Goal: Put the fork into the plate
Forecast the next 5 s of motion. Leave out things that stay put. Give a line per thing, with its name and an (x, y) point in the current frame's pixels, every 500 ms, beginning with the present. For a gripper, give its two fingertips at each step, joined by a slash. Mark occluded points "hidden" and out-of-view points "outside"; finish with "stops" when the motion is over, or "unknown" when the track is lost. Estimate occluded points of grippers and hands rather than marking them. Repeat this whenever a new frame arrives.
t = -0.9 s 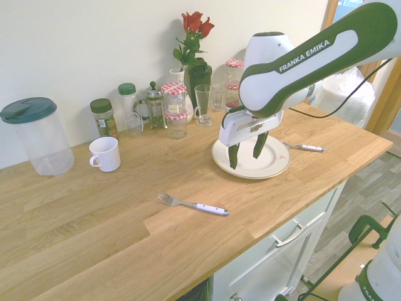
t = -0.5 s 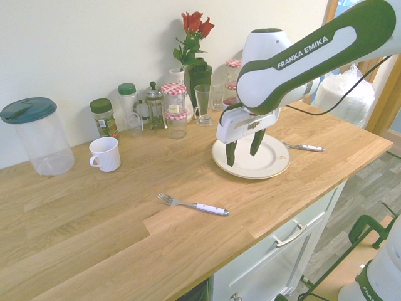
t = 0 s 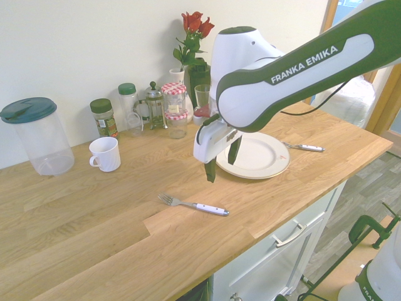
fork with white handle: (194, 205) (194, 205) (194, 205) (194, 205) (194, 205) (194, 205) (195, 202) (196, 187) (213, 164) (236, 150) (237, 151)
robot gripper: (211, 182)/(231, 164) (202, 199)/(220, 177) (202, 212)/(218, 188) (202, 219)/(217, 196) (204, 218)/(215, 201) (204, 214)/(211, 204) (204, 211)/(209, 204) (205, 195)/(210, 189) (220, 171)/(225, 166) (242, 155)/(248, 151) (242, 155)/(248, 151)

